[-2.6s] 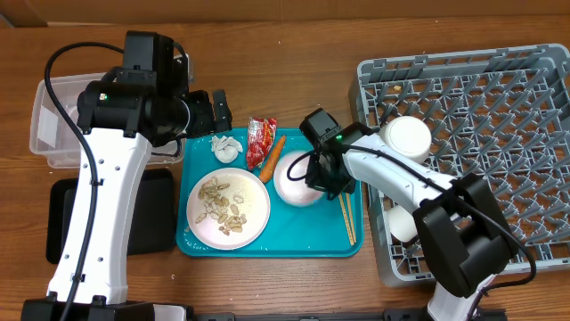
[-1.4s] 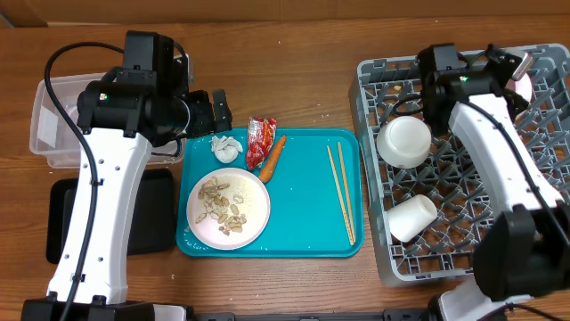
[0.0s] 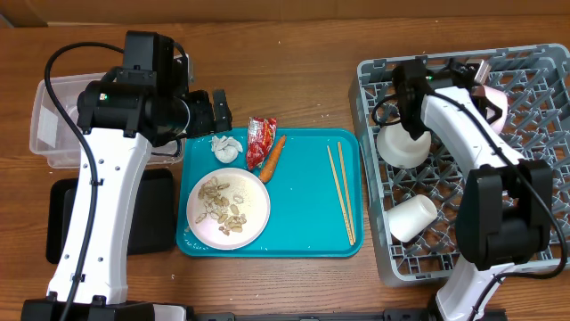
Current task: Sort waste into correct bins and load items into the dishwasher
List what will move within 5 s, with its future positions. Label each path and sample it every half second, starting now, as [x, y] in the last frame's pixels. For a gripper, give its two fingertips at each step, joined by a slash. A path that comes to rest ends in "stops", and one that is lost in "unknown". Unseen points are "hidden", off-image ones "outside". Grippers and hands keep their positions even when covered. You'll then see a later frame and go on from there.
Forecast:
pink bowl: [487, 109] [470, 112] [452, 114] [448, 116] stops
wooden chopstick: [340, 195] [340, 195] [340, 195] [340, 195] [340, 195] [340, 195] [340, 195] [334, 199] [322, 192] [386, 116] [381, 129]
robot's right gripper: [497, 117]/[501, 117] [446, 119]/[463, 116] [419, 124]/[441, 122] [384, 120]/[422, 122] [357, 168]/[388, 165] [318, 204]/[335, 198] [322, 198]/[339, 193] [325, 207]/[338, 202] [326, 199]/[327, 199] [388, 130]/[388, 130] [393, 136]/[398, 136]

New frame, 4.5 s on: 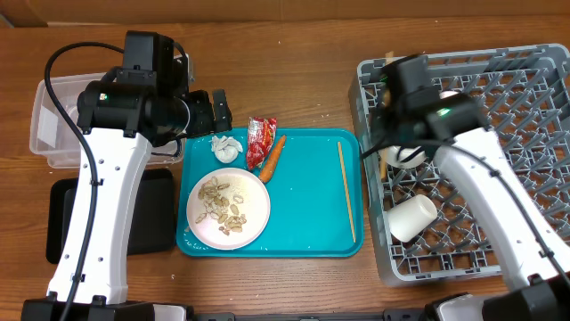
wooden chopstick: [386, 116] [381, 129] hidden hidden hidden hidden hidden hidden hidden hidden hidden
wooden chopstick: [346, 192] [346, 192] [346, 192] [346, 192] [346, 192] [346, 192] [348, 192] [349, 192] [342, 194] [335, 195] [366, 148]
robot's right gripper: [388, 130]/[388, 130] [393, 136]/[398, 136] [358, 152]/[373, 150] [343, 183]/[362, 181] [345, 188]/[357, 186] [339, 206]/[353, 202] [336, 201]/[350, 197] [339, 193]/[352, 189] [342, 197]/[355, 193] [341, 202]/[341, 202] [355, 132]/[355, 132]

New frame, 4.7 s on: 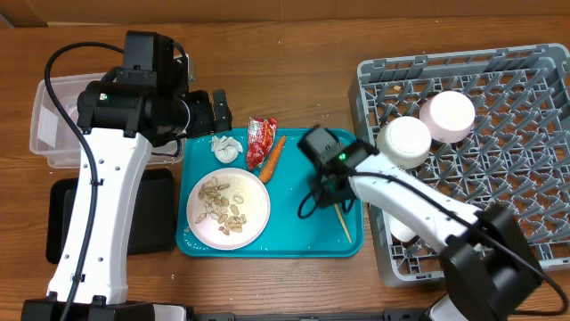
wooden chopstick: [332, 196] [388, 116] hidden hidden hidden hidden hidden hidden hidden hidden hidden
orange carrot: [273, 160] [273, 160] [273, 160] [273, 160] [273, 160] [272, 159] [271, 157] [279, 151] [228, 168] [153, 200] [141, 228]
robot's left gripper: [184, 129]/[230, 117] [184, 129]/[230, 117] [184, 129]/[230, 117] [184, 129]/[231, 117] [199, 131]/[238, 124] [271, 153]/[299, 161] [265, 159]/[287, 167] [272, 170]/[279, 173] [243, 145]/[252, 145] [141, 211]/[149, 207] [122, 231]/[141, 214]
robot's right gripper: [334, 192]/[334, 192] [390, 123]/[391, 123] [378, 140]/[396, 139] [416, 115]/[476, 113] [435, 141]/[499, 138] stops

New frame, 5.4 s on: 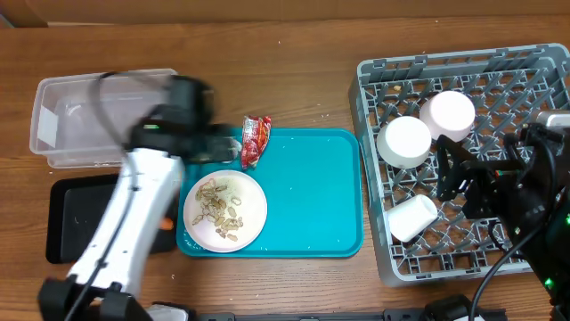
red snack wrapper: [256, 141] hidden hidden hidden hidden [136, 133] stops
crumpled white napkin: [226, 149] [226, 149] [226, 149] [226, 149] [226, 149] [226, 149] [225, 157] [231, 117] hidden [108, 139] [108, 139]
robot's left gripper: [204, 146]/[239, 143] [255, 147]/[287, 158] [270, 152]/[270, 153] [208, 105]/[208, 105] [173, 110]/[197, 104] [230, 126]/[258, 132] [234, 151]/[234, 151] [183, 85]/[184, 85] [141, 108]/[173, 101] [247, 165]/[271, 173] [261, 214]/[270, 217]

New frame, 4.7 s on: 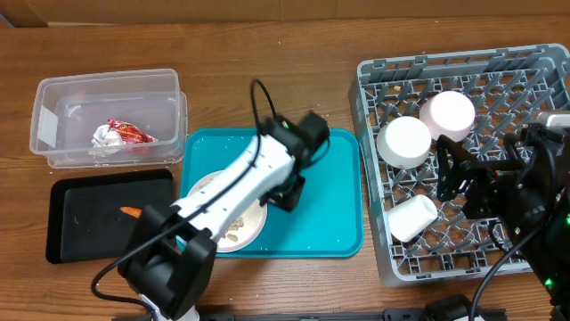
pink plate: [225, 211] [225, 200] [224, 188] [208, 181] [146, 190] [116, 193] [102, 184] [99, 190] [102, 185] [118, 167] [253, 87]
rice and peanut scraps: [219, 210] [218, 198] [217, 186] [199, 179] [140, 199] [118, 227] [111, 225] stops
robot's left gripper: [257, 195]/[278, 203] [262, 216]/[264, 217] [266, 197]/[267, 198] [251, 186]/[251, 186] [174, 176]/[175, 176] [145, 165]/[145, 165] [119, 162]/[119, 162] [105, 176]/[105, 176] [110, 184]/[110, 184] [124, 173]/[124, 173] [254, 108]/[254, 108]

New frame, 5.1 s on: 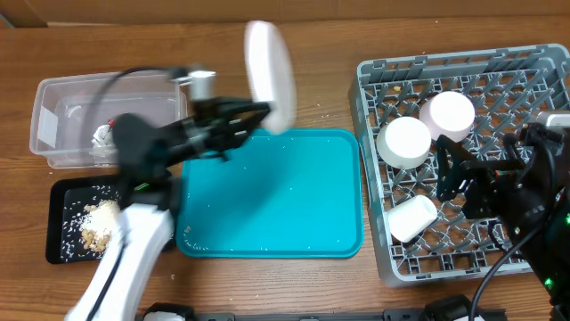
pink plate: [271, 77] [394, 107] [393, 108] [379, 104] [379, 103] [386, 94] stops
robot's left gripper: [280, 104]/[280, 104] [400, 113]/[400, 113] [394, 112]/[394, 112] [381, 110]/[381, 110] [361, 118]/[389, 119] [245, 103]/[294, 103] [93, 165]/[159, 148] [93, 161]/[158, 143] stops
robot's right gripper: [435, 141]/[500, 138] [435, 141]/[500, 138] [435, 141]/[500, 138] [435, 141]/[500, 138] [435, 141]/[500, 139] [435, 141]/[500, 138] [435, 141]/[500, 138] [434, 149]/[498, 146] [425, 167]/[479, 166] [392, 190]/[434, 183] [391, 190]/[433, 182]

